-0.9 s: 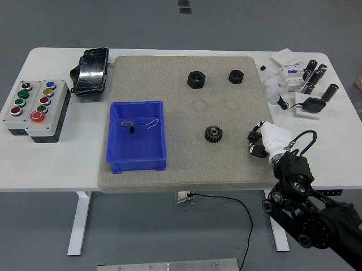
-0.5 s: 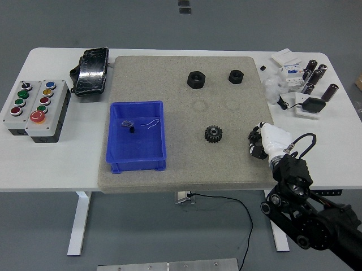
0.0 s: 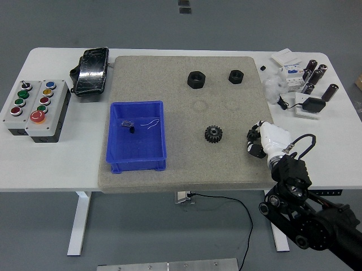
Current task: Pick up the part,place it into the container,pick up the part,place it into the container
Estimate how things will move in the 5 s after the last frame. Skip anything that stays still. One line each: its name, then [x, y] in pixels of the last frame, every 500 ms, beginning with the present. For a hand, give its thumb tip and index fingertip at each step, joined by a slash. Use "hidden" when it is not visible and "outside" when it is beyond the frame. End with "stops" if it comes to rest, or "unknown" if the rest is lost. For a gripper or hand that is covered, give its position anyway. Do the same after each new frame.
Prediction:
small black gear: [253, 135] [221, 116] [176, 125] [145, 151] [132, 157] [126, 160] stops
large black gear: [213, 134] [213, 134] [213, 134] [213, 134] [213, 134] [213, 134] [213, 134] [213, 132] [210, 124] [181, 122] [151, 130]
white and black robot hand: [249, 141]/[253, 128] [218, 122]/[221, 108] [174, 131]/[174, 117] [155, 142]/[154, 129] [185, 130]/[188, 116] [196, 132]/[206, 116] [196, 140]/[210, 121] [203, 139]/[209, 123] [202, 131]/[206, 115] [174, 130]/[176, 111] [147, 139]/[145, 119]

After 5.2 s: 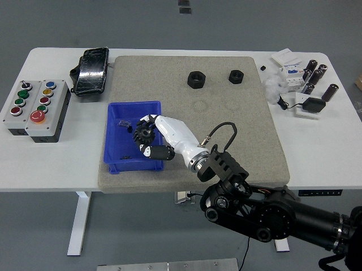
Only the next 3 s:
large black gear: [144, 135] [148, 148] [145, 154] [141, 157] stops
white and black robot hand: [141, 145]/[137, 124] [146, 147]/[140, 124] [168, 106]/[169, 83] [257, 92]/[266, 75] [317, 91]/[332, 71] [323, 82]/[338, 71] [323, 78]/[338, 67]

